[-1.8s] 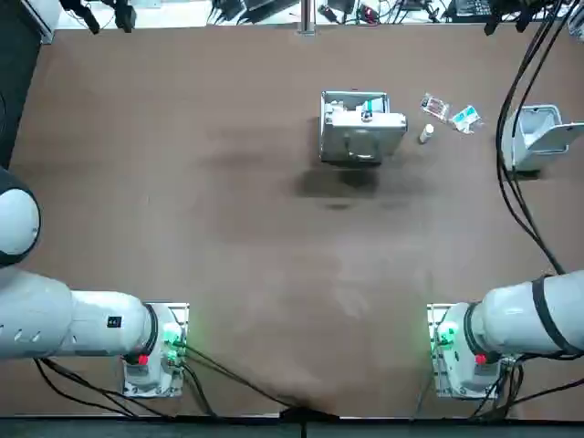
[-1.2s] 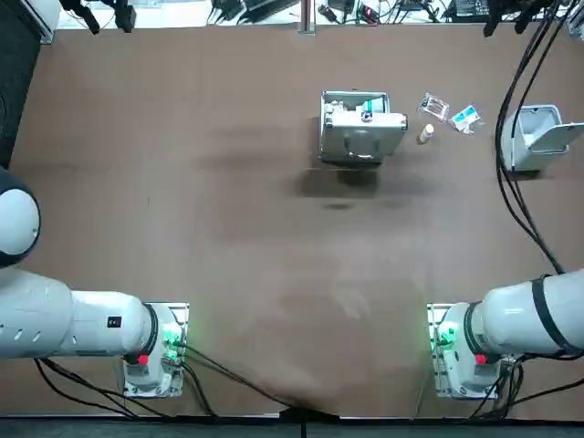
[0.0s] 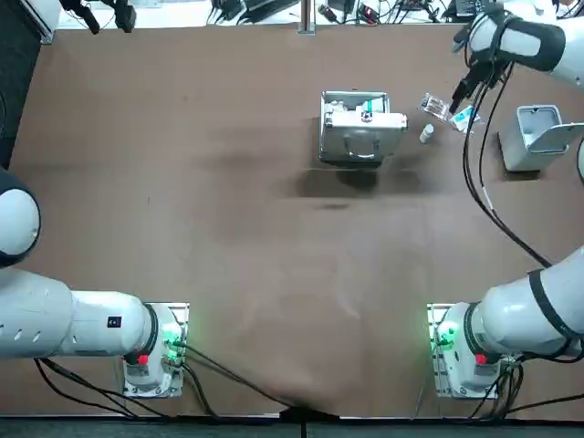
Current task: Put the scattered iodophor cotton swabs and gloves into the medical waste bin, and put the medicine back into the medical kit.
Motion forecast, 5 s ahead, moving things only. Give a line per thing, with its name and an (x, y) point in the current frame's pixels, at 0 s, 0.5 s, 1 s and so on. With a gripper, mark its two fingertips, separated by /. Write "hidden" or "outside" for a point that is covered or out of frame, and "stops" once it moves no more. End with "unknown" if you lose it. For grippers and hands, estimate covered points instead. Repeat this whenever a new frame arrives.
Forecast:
blue and white glove packet: (466, 119) (466, 119) (466, 119) (466, 119) (467, 118) (473, 114) (479, 109) (488, 105) (517, 101) (537, 98) hidden
right gripper: (452, 112)/(474, 105) (454, 121)/(474, 111) (455, 129)/(473, 116) (454, 133)/(471, 119) (454, 135)/(469, 121) (460, 126)/(472, 116) (466, 118)/(475, 111) (476, 109)/(482, 105) (506, 101)/(512, 97) (529, 102)/(538, 98) (523, 112)/(539, 105)

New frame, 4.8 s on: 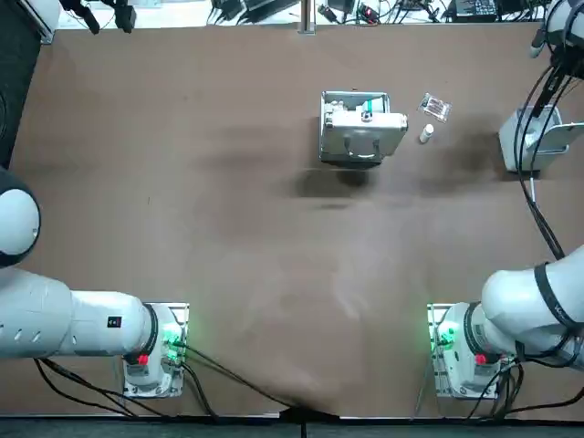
right gripper: (535, 116)/(550, 109) (500, 103)/(517, 95) (465, 91)/(485, 81) (427, 96)/(449, 93) (411, 102)/(430, 106) (410, 106)/(426, 111) (413, 110)/(426, 114) (415, 111)/(425, 115) (416, 111)/(424, 114) (416, 108)/(424, 109) (416, 107)/(423, 109)

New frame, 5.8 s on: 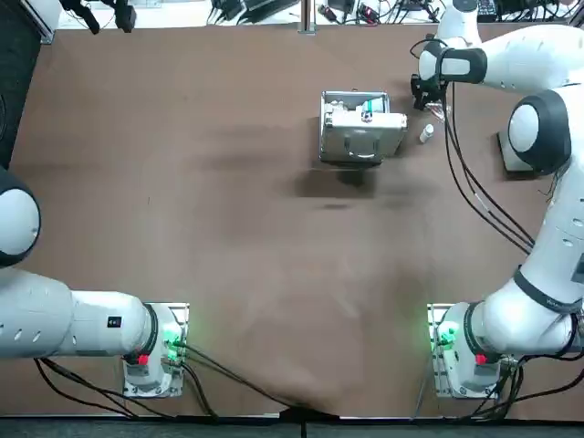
clear packet of iodophor swabs: (437, 109) (439, 108) (443, 97) (465, 87) (496, 80) (532, 74) (558, 104) (548, 120) (540, 123) (534, 125) (534, 125)
right gripper: (417, 108)/(422, 109) (421, 105)/(425, 106) (433, 88)/(436, 90) (460, 75)/(464, 77) (494, 67)/(498, 68) (531, 61)/(536, 62) (559, 89)/(566, 92) (551, 108)/(562, 112) (518, 91)/(537, 92) (483, 79)/(509, 77) (443, 97)/(466, 91)

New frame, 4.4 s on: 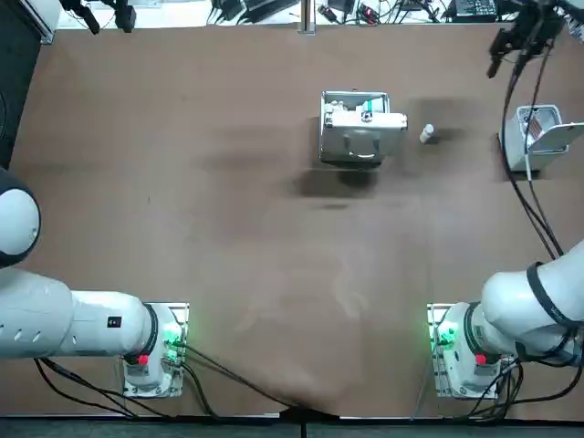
small white medicine bottle: (426, 133) (426, 133) (426, 133) (426, 133) (427, 132) (427, 131) (426, 103) (405, 73) (369, 80) (353, 100) (351, 103)
right gripper: (490, 77)/(516, 75) (446, 93)/(470, 88) (424, 115)/(446, 110) (420, 124)/(442, 120) (421, 127)/(438, 123) (422, 129)/(436, 125) (419, 101)/(434, 98) (399, 71)/(413, 70) (364, 76)/(378, 78) (347, 98)/(361, 100) (344, 99)/(360, 102)

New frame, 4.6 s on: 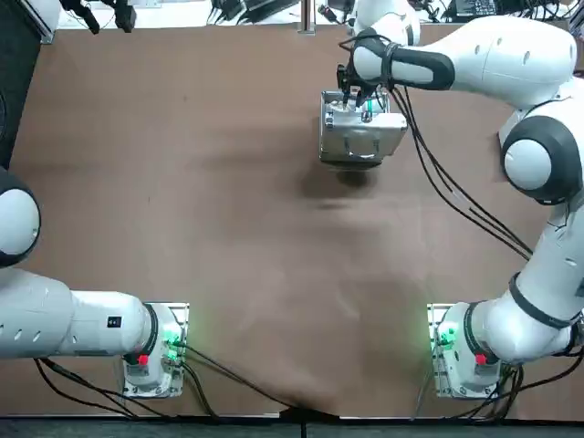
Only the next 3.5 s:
right gripper: (345, 102)/(359, 104) (344, 99)/(360, 102) (342, 95)/(361, 99) (341, 89)/(364, 95) (364, 66)/(389, 70) (417, 36)/(445, 34) (450, 30)/(481, 28) (472, 26)/(505, 24)

